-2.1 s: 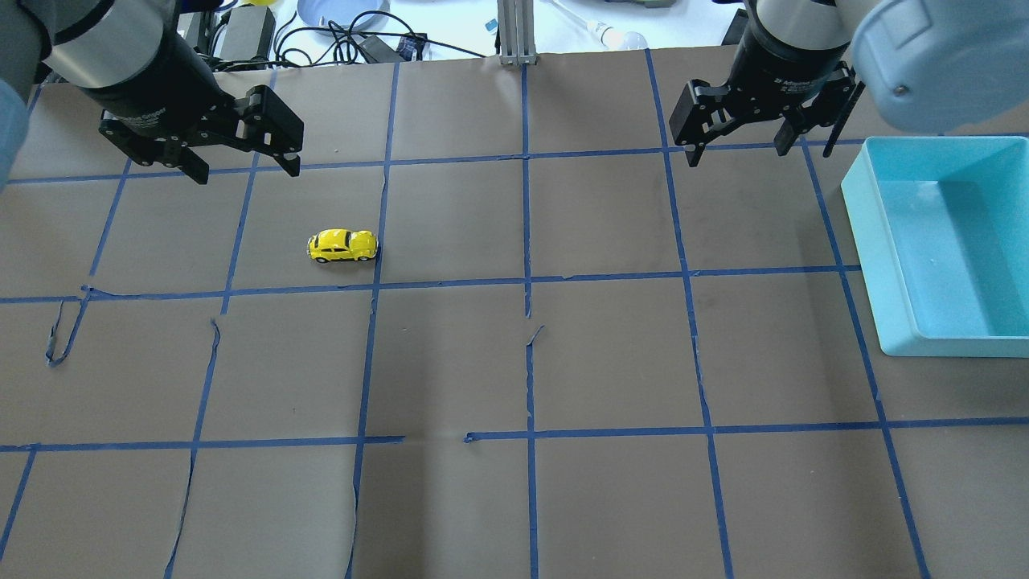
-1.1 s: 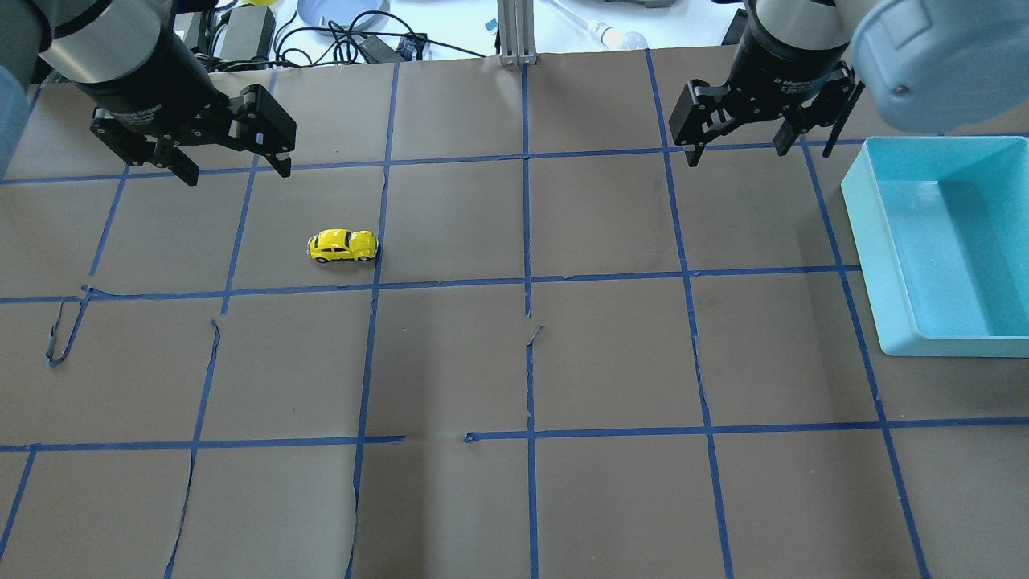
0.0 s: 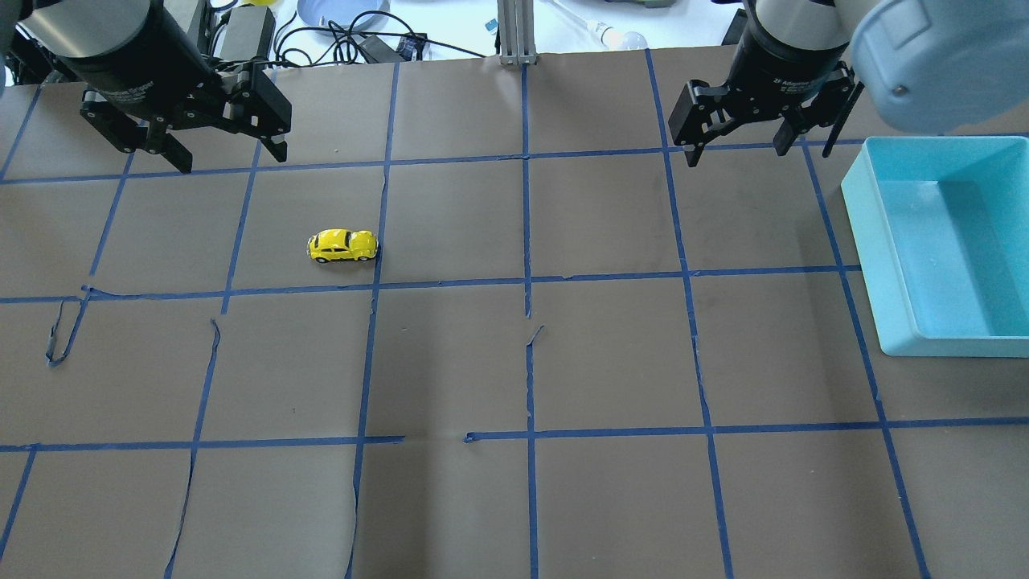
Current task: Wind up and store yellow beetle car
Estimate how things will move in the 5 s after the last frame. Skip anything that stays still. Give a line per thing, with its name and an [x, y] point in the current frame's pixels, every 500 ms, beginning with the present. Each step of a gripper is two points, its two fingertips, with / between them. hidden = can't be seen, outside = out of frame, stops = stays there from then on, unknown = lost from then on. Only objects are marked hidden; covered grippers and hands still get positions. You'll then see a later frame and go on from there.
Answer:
robot's left gripper: [198, 167]/[284, 155] [197, 171]/[283, 160] [202, 170]/[285, 168] [253, 165]/[312, 187] [300, 170]/[333, 208] [325, 192]/[337, 237] [338, 207]/[339, 249] [343, 213]/[342, 253] [344, 221]/[343, 246] [344, 227]/[343, 251] [329, 231]/[328, 252]

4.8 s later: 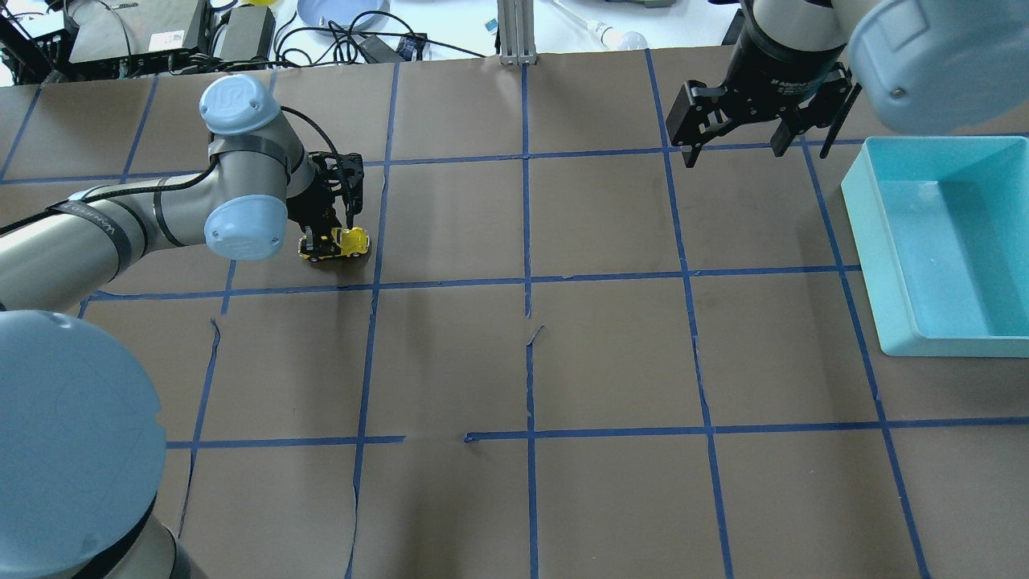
yellow beetle toy car: [334, 244] [316, 246] [300, 247] [287, 250] [274, 252] [261, 253] [267, 253] [368, 249] [514, 242] [664, 235] [807, 228]
robot's left gripper: [336, 230]/[336, 251] [318, 232]/[318, 253] [303, 234]/[302, 255] [290, 238]/[287, 259] [278, 238]/[274, 259] [264, 238]/[260, 260] [254, 239]/[250, 262] [251, 220]/[244, 267] [263, 210]/[260, 256] [273, 177]/[288, 218] [278, 142]/[316, 175]

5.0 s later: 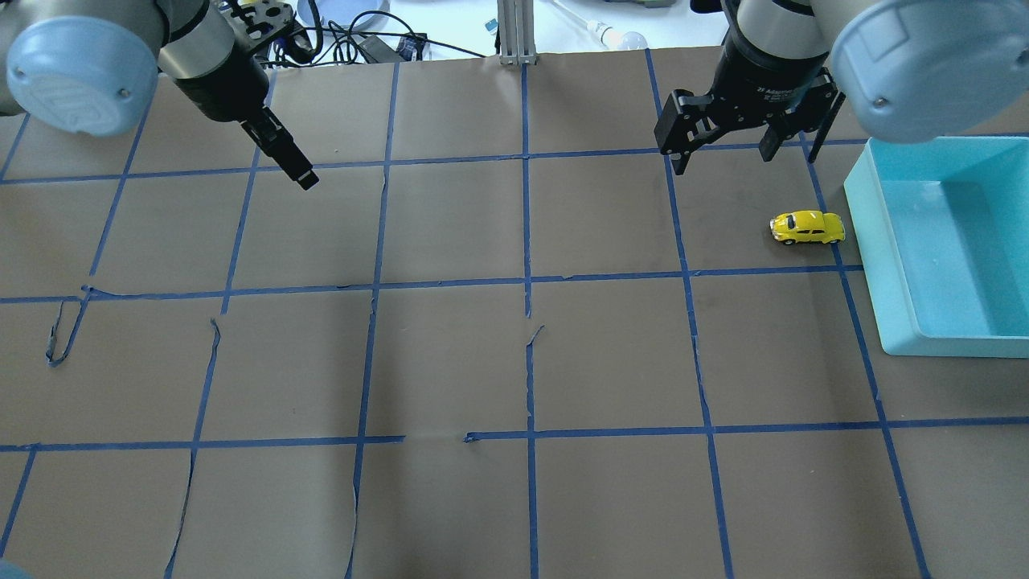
yellow beetle toy car: [807, 228] [807, 228] [807, 228] [807, 228] [807, 228] [807, 228] [807, 228] [807, 228] [810, 216] [814, 200] [821, 185]
robot's left gripper: [279, 142]/[315, 176] [253, 141]/[311, 164] [205, 144]/[283, 156] [194, 148]/[279, 145] [199, 143]/[284, 132] [203, 154]/[287, 145] [196, 154]/[282, 146] stops
robot's right gripper: [680, 168]/[761, 155] [693, 179]/[764, 150] [744, 200]/[781, 148] [824, 216]/[823, 158] [842, 235]/[827, 180] [834, 235]/[821, 184] [821, 232]/[810, 184] [812, 243]/[802, 198] [806, 234]/[801, 211] [804, 222]/[799, 198] [828, 186]/[823, 161]

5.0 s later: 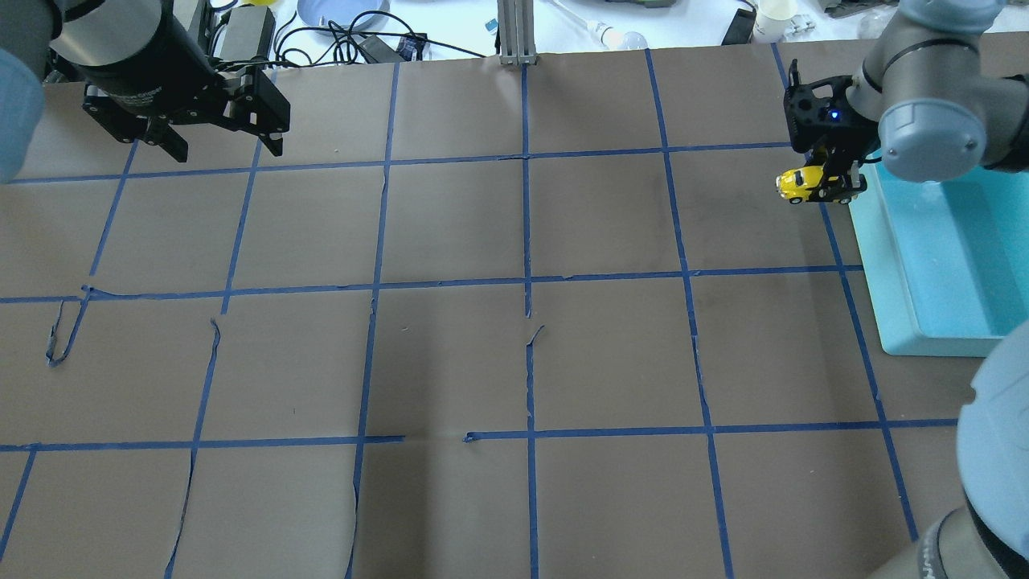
yellow beetle toy car: [818, 185] [896, 184] [952, 211] [968, 252] [956, 277] [947, 283] stops
robot's right gripper: [826, 187]/[821, 162] [899, 182]/[895, 155] [956, 224]/[954, 197] [977, 270]/[972, 243] [963, 289]/[957, 262] [961, 295]/[955, 258] [975, 294]/[966, 239] [1014, 246]/[1005, 186] outside outside [904, 164]/[906, 96]

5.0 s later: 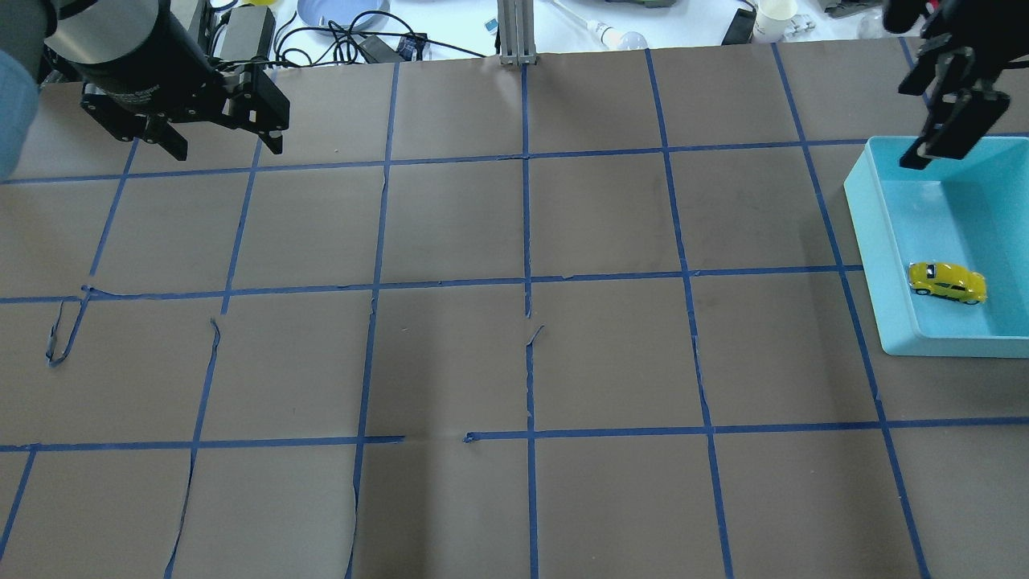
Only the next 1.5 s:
robot's right gripper: [910, 164]/[910, 96] [747, 160]/[801, 108] [678, 153]/[756, 126] [699, 137]/[786, 132]

